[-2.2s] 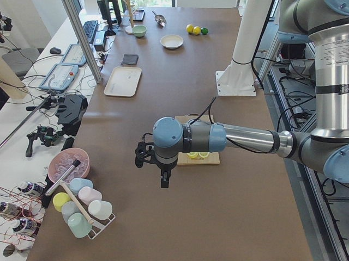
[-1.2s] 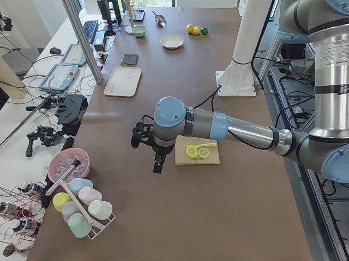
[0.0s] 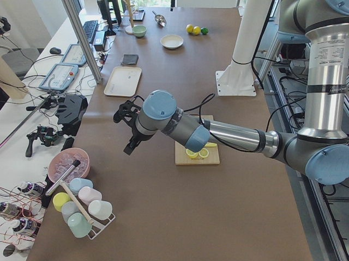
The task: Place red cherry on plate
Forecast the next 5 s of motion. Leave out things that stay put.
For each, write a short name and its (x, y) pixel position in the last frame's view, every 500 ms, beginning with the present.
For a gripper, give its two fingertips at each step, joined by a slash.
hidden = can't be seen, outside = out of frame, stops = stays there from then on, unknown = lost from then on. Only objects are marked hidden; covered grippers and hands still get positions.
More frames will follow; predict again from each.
cream round plate: (172, 41) (172, 41) (172, 41) (169, 43) (166, 45) (166, 59) (168, 77) (169, 80) (171, 83) stops
robot's left gripper: (129, 150)/(142, 134) (130, 151)/(143, 135) (130, 151)/(143, 134) (130, 151)/(143, 134) (130, 151)/(143, 134) (130, 151)/(143, 134) (131, 152)/(142, 135) (131, 151)/(143, 134) (144, 142)/(151, 124) (163, 126)/(167, 110) (175, 131)/(179, 118)
robot's right gripper: (170, 13)/(171, 9) (169, 30)/(171, 26) (171, 37)/(172, 35) (171, 37)/(172, 37) (168, 39)/(168, 39) (166, 53)/(166, 53) (172, 71)/(172, 70) (174, 75)/(174, 75) (162, 63)/(164, 60) (154, 33)/(156, 29) (157, 15)/(158, 11)

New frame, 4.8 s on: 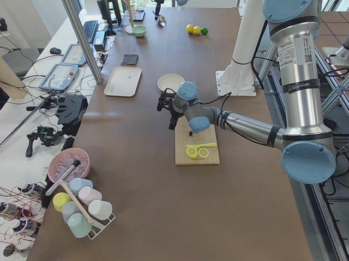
pair of dark red cherries: (193, 132) (193, 132) (193, 132) (193, 132) (194, 132) (194, 131) (191, 124) (186, 110) (182, 95) (176, 84) (176, 83)
robot's left gripper: (171, 128)/(175, 114) (179, 136)/(183, 124) (188, 135)/(191, 125) (192, 136)/(195, 126) (195, 135)/(197, 126) (195, 134)/(197, 126) (195, 130)/(196, 128) (193, 121)/(193, 119) (185, 96)/(185, 95) (178, 81)/(178, 79) (169, 85)/(171, 74)
robot's right gripper: (155, 20)/(156, 16) (159, 13)/(159, 8) (159, 12)/(159, 8) (160, 12)/(160, 8) (160, 12)/(160, 8) (160, 12)/(160, 8) (160, 12)/(160, 8) (160, 12)/(160, 8) (160, 10)/(161, 6) stops

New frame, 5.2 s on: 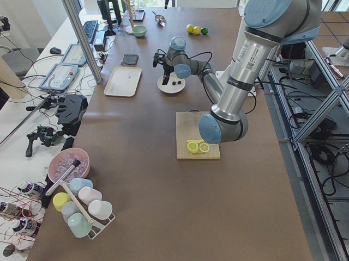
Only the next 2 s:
robot's left gripper: (163, 85)/(165, 74) (141, 92)/(146, 82) (122, 125)/(134, 114) (137, 170)/(146, 153) (152, 185)/(157, 165)
robot's right gripper: (165, 9)/(165, 5) (170, 11)/(171, 7) (173, 9)/(172, 4) stops

